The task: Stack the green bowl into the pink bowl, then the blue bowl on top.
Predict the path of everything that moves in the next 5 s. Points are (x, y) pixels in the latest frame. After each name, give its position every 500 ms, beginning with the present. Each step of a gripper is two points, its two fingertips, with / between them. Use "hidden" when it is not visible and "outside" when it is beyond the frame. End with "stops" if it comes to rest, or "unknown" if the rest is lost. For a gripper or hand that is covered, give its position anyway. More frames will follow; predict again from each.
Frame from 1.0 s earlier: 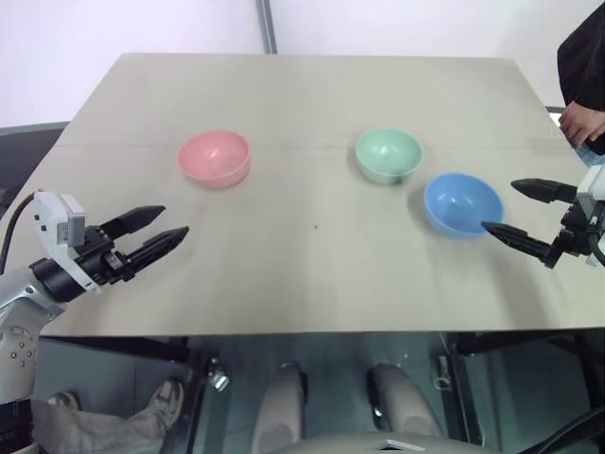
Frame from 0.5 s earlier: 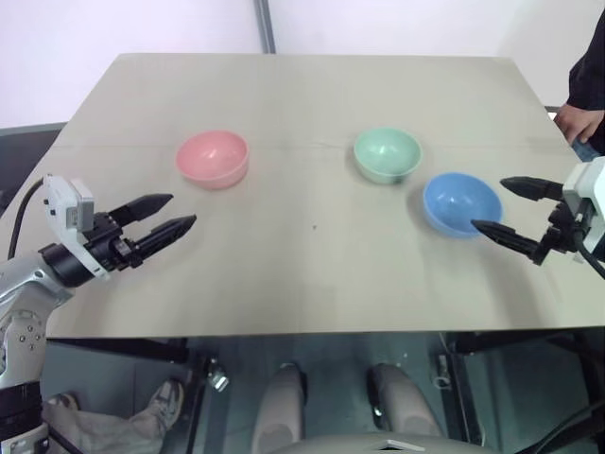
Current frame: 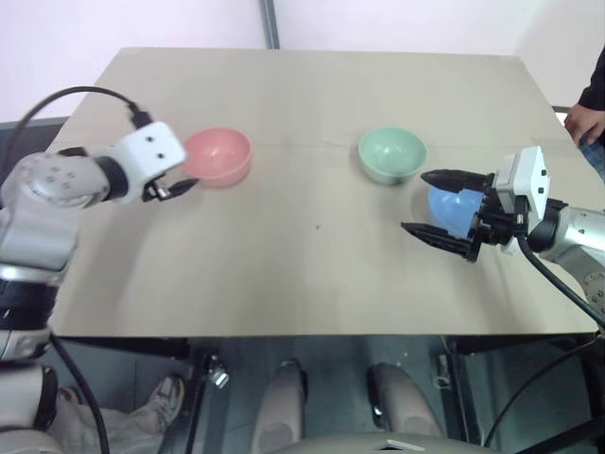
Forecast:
pink bowl: (214, 159) (224, 161) (278, 192) (315, 216) (310, 216) stops
green bowl: (389, 155) (389, 155) (389, 155) (389, 155) (384, 153) (386, 152) (380, 153) (317, 179) (313, 210) stops
blue bowl: (463, 205) (463, 205) (463, 205) (463, 205) (463, 205) (463, 205) (463, 205) (463, 205) (463, 205) (462, 201) (442, 192)
left gripper: (185, 163)/(199, 180) (228, 174)/(234, 194) (272, 211)/(275, 229) (303, 225)/(298, 250) (266, 194)/(277, 235) (238, 200)/(258, 244) (226, 197)/(251, 238) (208, 192)/(237, 225) (220, 185)/(248, 220) (231, 179)/(258, 214) (229, 187)/(254, 223)
right gripper: (421, 176)/(401, 223) (430, 184)/(407, 229) (444, 189)/(420, 236) (443, 186)/(417, 231) (409, 165)/(388, 205) (381, 159)/(363, 189) (371, 173)/(361, 185) (321, 191)/(309, 212) (342, 171)/(328, 204) (439, 202)/(417, 222) (421, 204)/(407, 215)

